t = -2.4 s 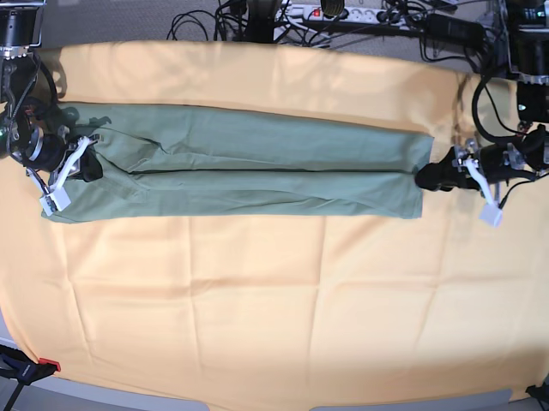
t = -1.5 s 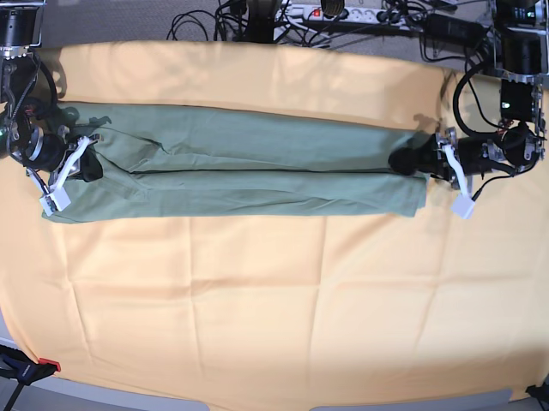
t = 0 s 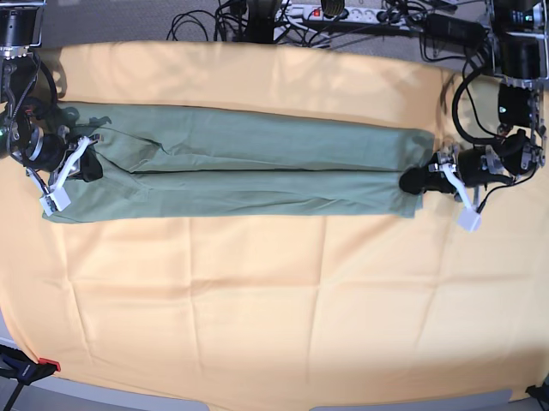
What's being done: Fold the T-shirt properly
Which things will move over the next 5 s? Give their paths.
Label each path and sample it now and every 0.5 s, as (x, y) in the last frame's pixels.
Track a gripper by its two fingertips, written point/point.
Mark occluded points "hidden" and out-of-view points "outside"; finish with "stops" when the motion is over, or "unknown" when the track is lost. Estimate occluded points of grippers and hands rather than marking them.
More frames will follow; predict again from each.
green T-shirt: (228, 165) (225, 166) (228, 168) (232, 171) (213, 170) (195, 169) (181, 167) (175, 165) stops
robot's left gripper: (406, 187)/(405, 187) (391, 194)/(390, 193) (400, 208)/(399, 207) (407, 213)/(405, 212) (370, 215)/(369, 214) (300, 217)/(299, 216) (249, 204)/(248, 203) (242, 220)/(230, 207) (316, 247)/(316, 247) (281, 210)/(281, 210) (281, 222)/(281, 222)

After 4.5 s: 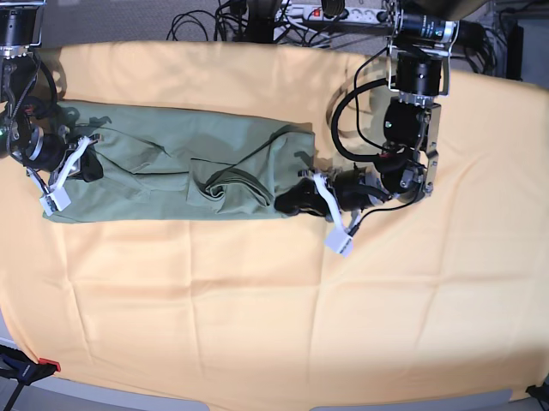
robot's left gripper: (281, 210)/(281, 210) (281, 222)/(281, 222) (277, 241)/(277, 241) (295, 200)/(294, 200) (280, 198)/(280, 197) (261, 171)/(261, 171) (285, 211)/(285, 210) (376, 239)/(376, 239) (406, 241)/(405, 240) (405, 243)/(405, 242) (403, 244)/(402, 244)
robot's right gripper: (110, 164)/(109, 164) (110, 164)/(109, 164) (110, 164)/(109, 164) (110, 164)/(109, 164) (110, 164)/(109, 164) (110, 164)/(109, 164) (107, 179)/(106, 179) (40, 202)/(22, 200) (57, 162)/(48, 156) (87, 153)/(78, 149) (101, 150)/(93, 148)

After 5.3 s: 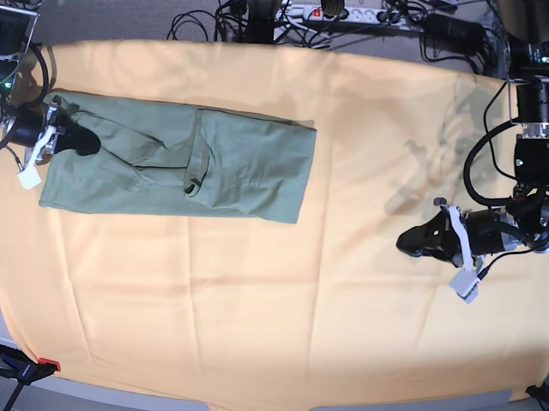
green T-shirt: (172, 160) (146, 162) (150, 170) (183, 171) (208, 159) (221, 156) (221, 156) (221, 156) (222, 156) (222, 156) (222, 180)
robot's left gripper: (402, 247)/(402, 247) (404, 247)/(403, 247) (404, 247)/(403, 247) (403, 247)/(403, 247) (401, 247)/(400, 247) (401, 246)/(401, 246) (333, 199)/(333, 199) (241, 100)/(241, 99) (220, 90)/(220, 90) (232, 106)/(232, 106) (259, 175)/(259, 175)
robot's right gripper: (99, 142)/(98, 142) (64, 168)/(62, 169) (75, 193)/(72, 195) (184, 163)/(181, 166) (276, 142)/(252, 178) (230, 199)/(212, 219) (150, 256)/(149, 257) (154, 252)/(153, 252) (166, 227)/(165, 228) (172, 223)/(172, 224) (166, 174)/(166, 175)

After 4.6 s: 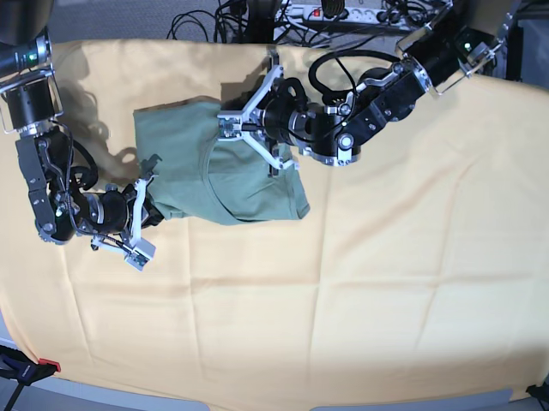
green T-shirt: (223, 158) (221, 186) (220, 186) (228, 168) (233, 158) stops
robot's left gripper: (236, 114)/(236, 113) (268, 190)/(268, 189) (277, 245)/(277, 245) (291, 245)/(291, 245) (298, 230)/(298, 230) (324, 215)/(323, 214) (392, 150)/(391, 149) (419, 5)/(418, 5) outside outside outside
robot's right gripper: (172, 215)/(171, 216) (165, 167)/(164, 168) (146, 198)/(145, 199) (187, 165)/(186, 165) (199, 116)/(198, 117) (136, 157)/(135, 157) (89, 96)/(88, 97) outside outside outside outside

